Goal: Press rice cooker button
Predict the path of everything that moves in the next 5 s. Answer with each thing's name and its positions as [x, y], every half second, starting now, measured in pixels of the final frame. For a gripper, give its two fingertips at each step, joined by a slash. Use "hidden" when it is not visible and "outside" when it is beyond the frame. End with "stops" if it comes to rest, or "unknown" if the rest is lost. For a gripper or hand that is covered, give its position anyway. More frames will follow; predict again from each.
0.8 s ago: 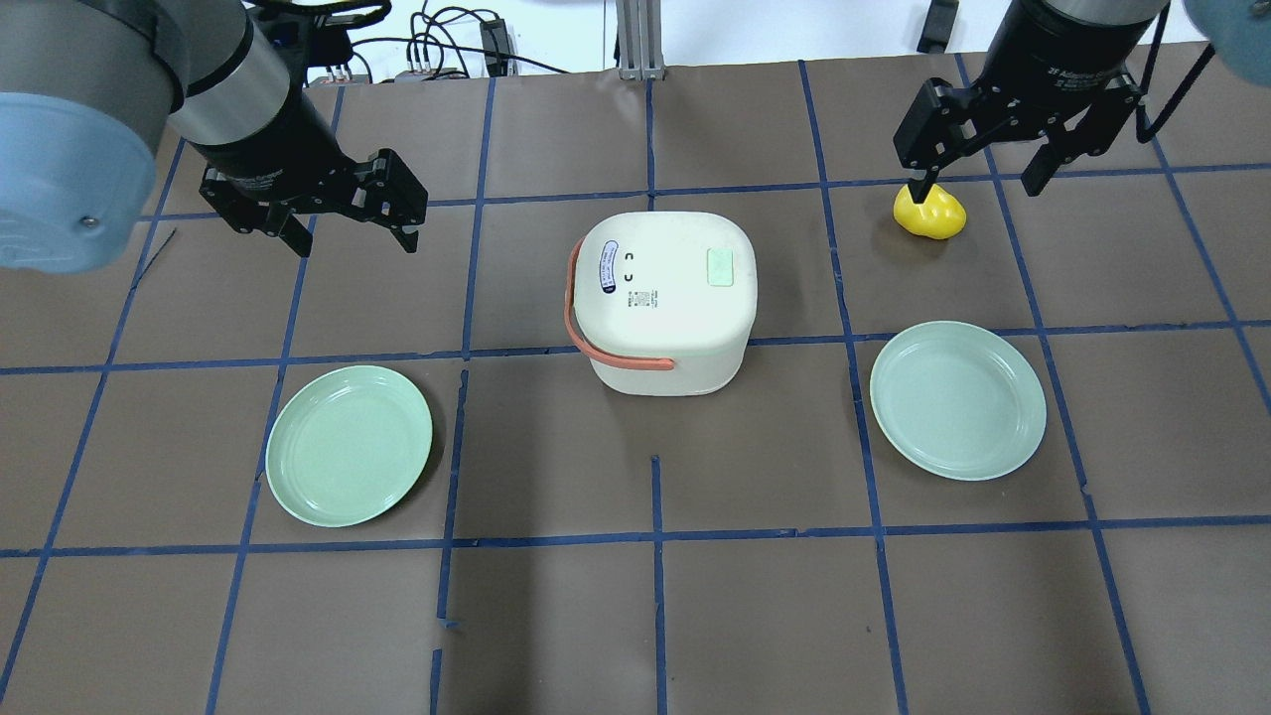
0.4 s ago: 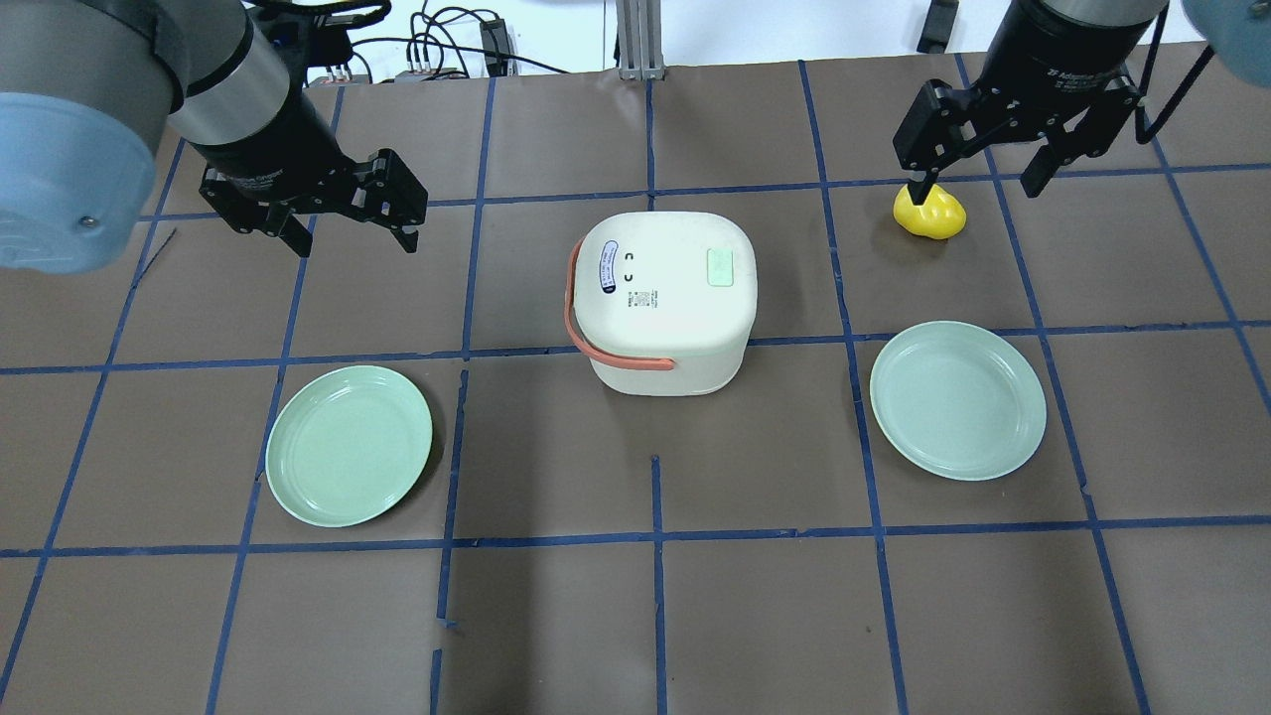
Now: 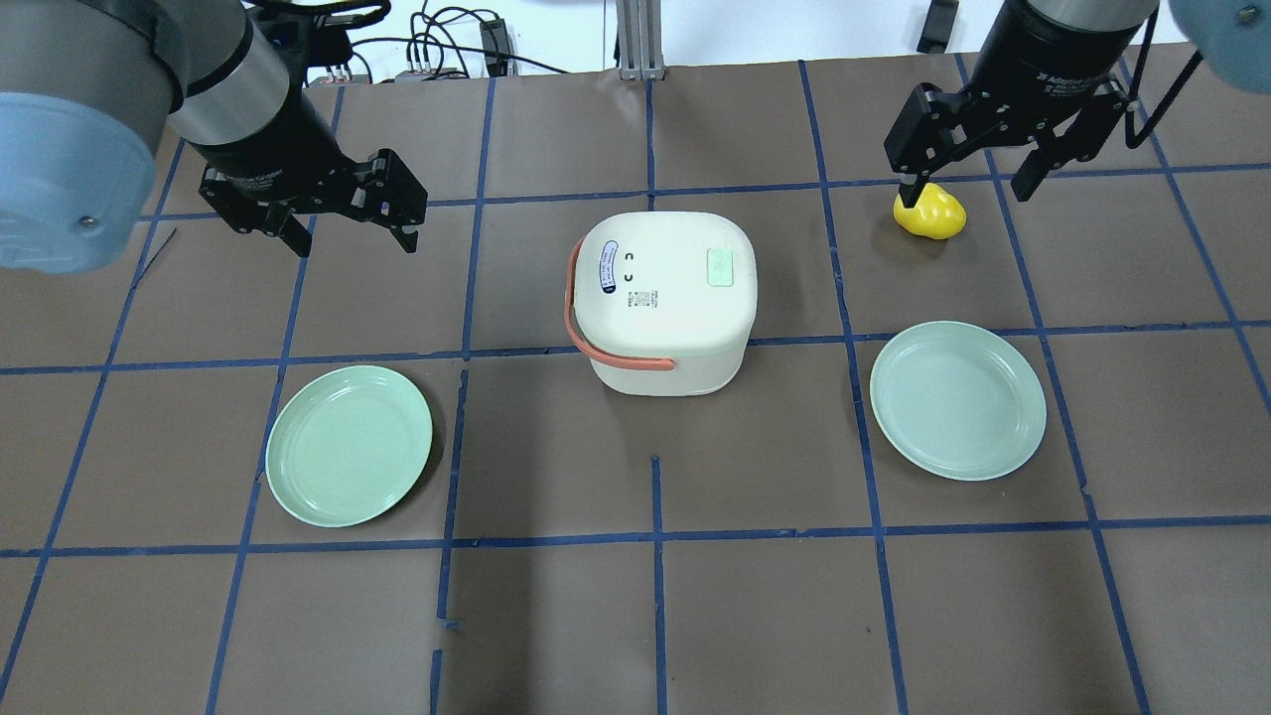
robot's right gripper: [909, 198]/[1013, 192] [840, 181]/[934, 180] [769, 193]/[802, 194] [725, 224]/[730, 224] [718, 245]/[723, 246] [719, 256]/[724, 257] [719, 255]/[724, 256] [719, 258]/[724, 258] [719, 257]/[725, 257] [721, 258]/[726, 259] [725, 245]/[732, 245]

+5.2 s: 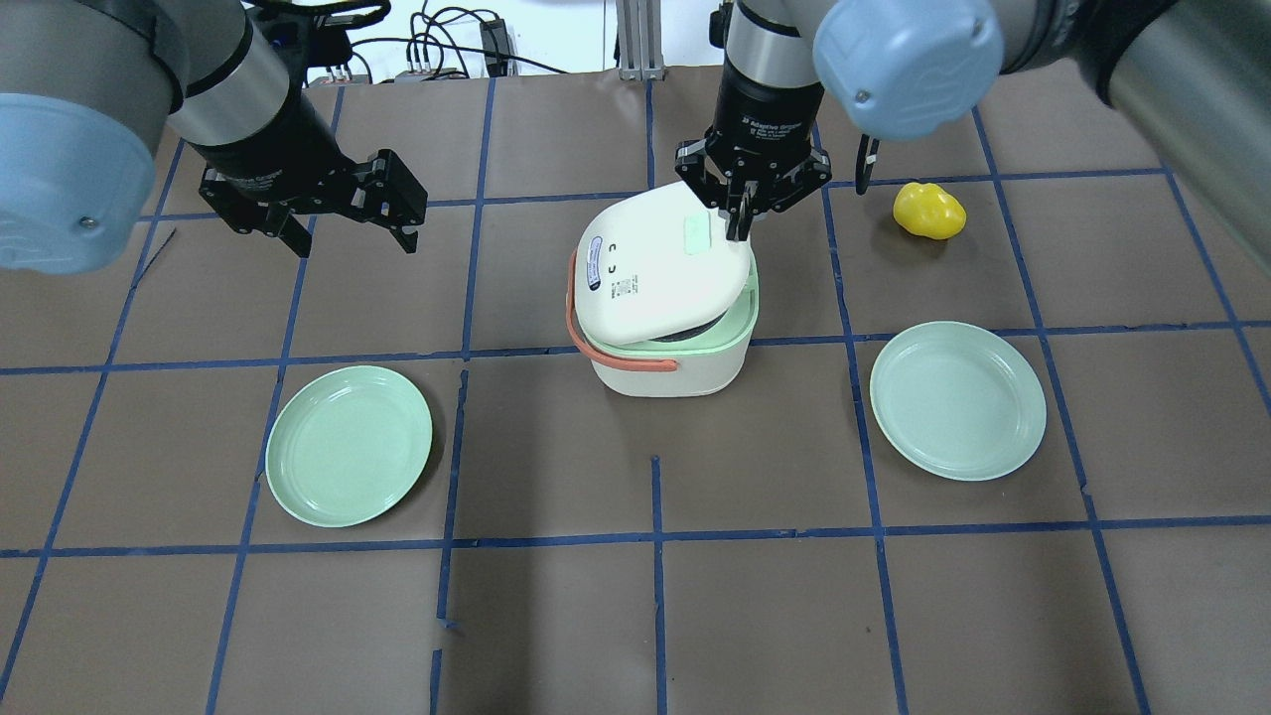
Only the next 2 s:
robot's right gripper: [733, 230]/[742, 231] [777, 166]/[821, 167] [884, 156]/[992, 137] [910, 185]/[1014, 169] [902, 220]/[1006, 205]

